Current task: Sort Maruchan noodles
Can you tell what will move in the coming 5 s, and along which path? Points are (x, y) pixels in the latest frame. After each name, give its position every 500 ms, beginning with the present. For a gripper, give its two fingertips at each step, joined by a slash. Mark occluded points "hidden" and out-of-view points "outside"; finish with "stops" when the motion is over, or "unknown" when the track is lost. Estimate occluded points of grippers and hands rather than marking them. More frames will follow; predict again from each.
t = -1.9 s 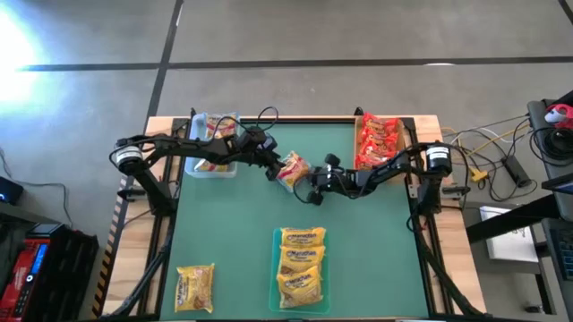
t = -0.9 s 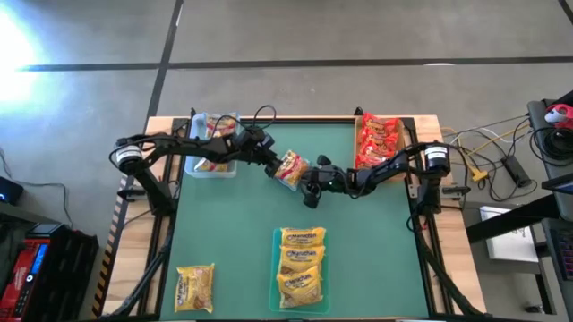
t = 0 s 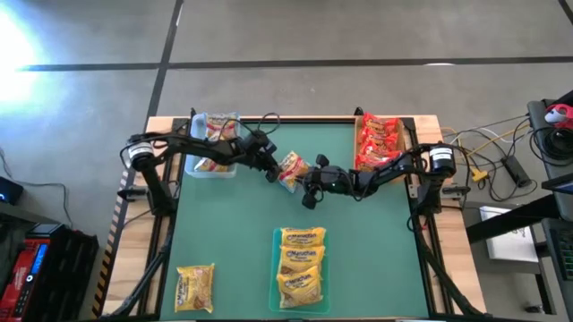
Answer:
robot's left gripper: (277, 164)/(282, 170) (281, 171)/(285, 176) (285, 165)/(289, 171) (288, 162)/(293, 167) (290, 163)/(296, 167) (289, 162)/(295, 165) (290, 163)/(295, 165) (290, 164)/(295, 168) (288, 164)/(294, 168) (285, 162)/(291, 166) (282, 158)/(288, 163)
robot's right gripper: (296, 179)/(296, 178) (301, 178)/(302, 176) (309, 182)/(310, 180) (310, 181)/(310, 179) (310, 181)/(311, 179) (312, 180)/(313, 179) (312, 180)/(312, 178) (312, 180)/(312, 178) (312, 180)/(313, 179) (312, 176)/(312, 174) (313, 175)/(313, 173)

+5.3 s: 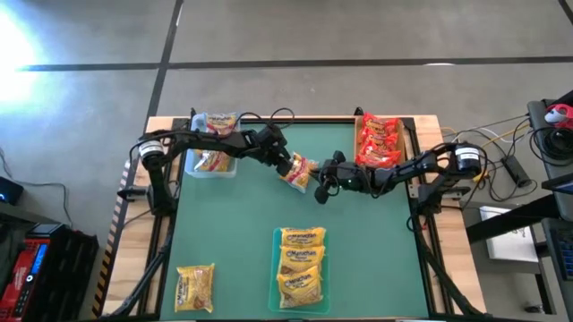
robot's left gripper: (284, 160)/(290, 165) (280, 160)/(287, 165) (272, 160)/(285, 173) (274, 164)/(285, 175) (276, 167)/(286, 176) (276, 170)/(283, 179) (282, 159)/(289, 166) (281, 163)/(288, 170) (283, 162)/(290, 169) (285, 164)/(291, 170) (286, 159)/(293, 165)

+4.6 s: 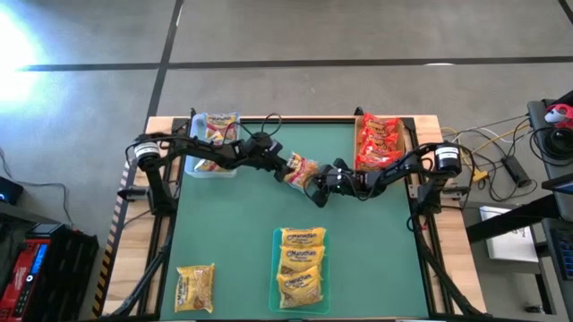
red and yellow noodle packet: (300, 173) (299, 172) (298, 170) (297, 168) (298, 167) (299, 167) (300, 166) (298, 160) (269, 152) (232, 145) (225, 147)
robot's left gripper: (287, 163)/(294, 170) (285, 159)/(292, 165) (284, 160)/(291, 166) (282, 160)/(289, 166) (289, 162)/(296, 166) (294, 166)/(299, 170) (295, 167)/(298, 168) (297, 159)/(298, 160) (268, 153)/(270, 155) (224, 142)/(228, 145) (224, 145)/(229, 148)
robot's right gripper: (313, 180)/(314, 178) (309, 176)/(310, 175) (306, 180)/(307, 178) (304, 179)/(305, 178) (304, 179)/(305, 178) (304, 179)/(305, 178) (312, 179)/(313, 178) (324, 178)/(324, 176) stops

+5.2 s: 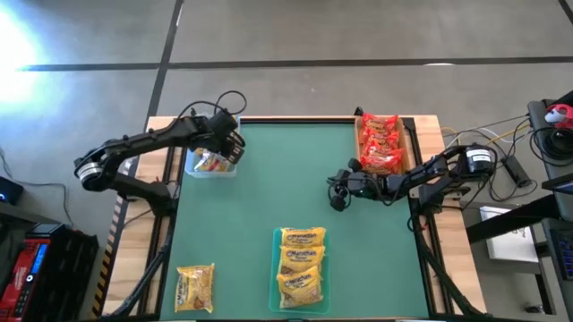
yellow noodle packet: (194, 288) (194, 288) (194, 288) (194, 288) (194, 288) (195, 287) (204, 276) (226, 247) (253, 212) (259, 196) (260, 193)
robot's left gripper: (226, 145)/(230, 148) (212, 142)/(221, 148) (219, 155)/(228, 160) (228, 217)/(236, 223) (195, 286)/(207, 289) (186, 290)/(198, 293) (195, 276)/(206, 281) (220, 238)/(228, 246) (248, 208)/(254, 216) (256, 191)/(260, 201) (252, 190)/(262, 193)

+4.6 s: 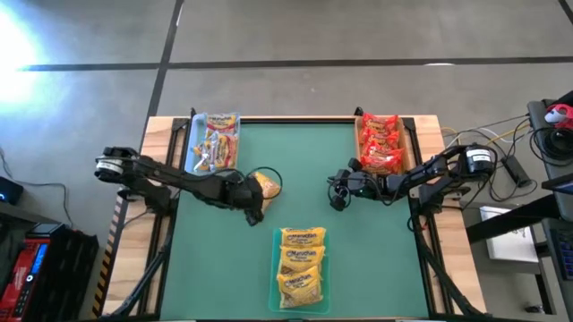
yellow noodle packet: (260, 193) (261, 193) (261, 192) (263, 192) (264, 191) (269, 190) (278, 189) (283, 189) (284, 189) (296, 183) (299, 182)
robot's left gripper: (253, 193)/(259, 203) (252, 190)/(262, 193) (251, 191)/(261, 193) (261, 182)/(266, 192) (256, 189)/(266, 191) (255, 191)/(265, 194) (269, 184)/(273, 194) (277, 183)/(281, 194) (261, 191)/(269, 198) (275, 181)/(280, 190) (283, 176)/(288, 185)

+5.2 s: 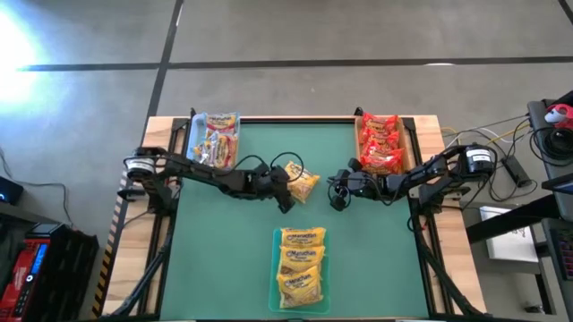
robot's right gripper: (327, 181)/(328, 179) (327, 181)/(328, 179) (327, 181)/(328, 179) (325, 180)/(326, 178) (325, 172)/(326, 171) (323, 168)/(324, 167) (311, 167)/(312, 165) (317, 165)/(318, 164) (315, 169)/(317, 167) (307, 167)/(314, 163) (302, 172)/(308, 169)

